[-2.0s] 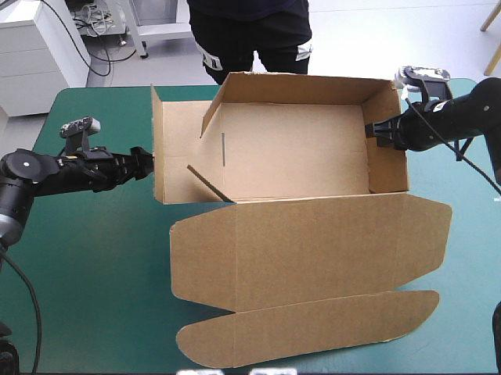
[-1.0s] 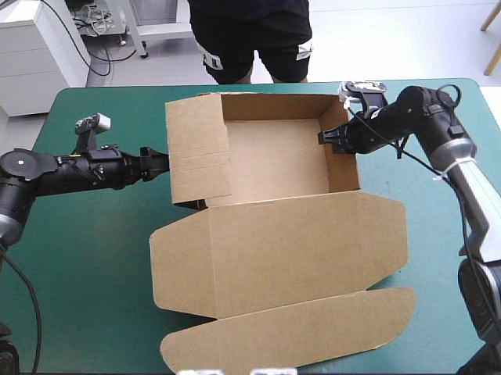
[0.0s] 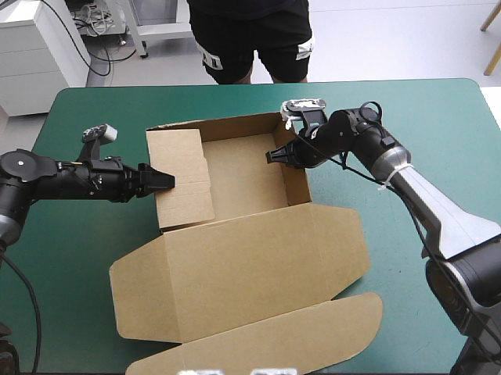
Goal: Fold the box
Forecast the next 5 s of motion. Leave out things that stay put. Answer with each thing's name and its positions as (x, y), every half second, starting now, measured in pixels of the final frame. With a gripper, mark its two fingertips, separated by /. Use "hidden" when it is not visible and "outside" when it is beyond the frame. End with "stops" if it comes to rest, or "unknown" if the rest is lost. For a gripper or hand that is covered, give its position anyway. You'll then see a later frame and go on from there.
brown cardboard box: (242, 243) (240, 245) (229, 249) (244, 253) (257, 256) stops
left gripper: (175, 184)/(175, 179) (172, 197)/(172, 192) (149, 205)/(148, 201) (172, 202)/(169, 199) (191, 200)/(187, 199) (197, 201)/(193, 201) (205, 198)/(200, 198) (208, 191)/(203, 190) (207, 176)/(203, 175) (187, 148)/(184, 145) (150, 153)/(149, 149)
right gripper: (287, 165)/(292, 166) (284, 167)/(289, 169) (277, 172)/(282, 174) (297, 178)/(303, 179) (315, 184)/(320, 185) (317, 189)/(323, 189) (315, 192)/(328, 191) (312, 179)/(332, 178) (312, 162)/(335, 161) (314, 157)/(338, 157) (312, 161)/(336, 160)

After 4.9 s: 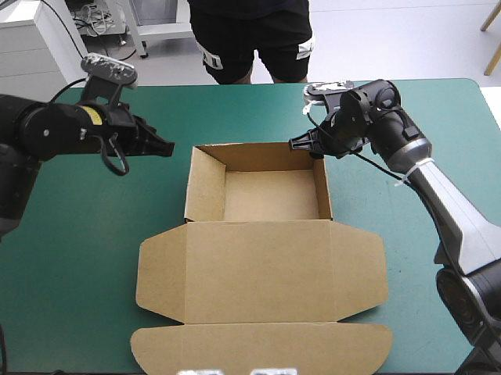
brown cardboard box: (261, 255) (261, 255) (259, 256) (310, 247) (372, 236) (435, 225) (446, 227) (452, 224) stops
left gripper: (156, 134)/(154, 130) (132, 223)/(132, 218) (123, 292)/(123, 287) (122, 306)/(122, 301) (122, 308)/(121, 303) stops
right gripper: (313, 158)/(337, 157) (308, 175)/(332, 173) (313, 184)/(323, 183) outside outside outside outside outside outside (476, 205)/(490, 194) (439, 266)/(448, 259)

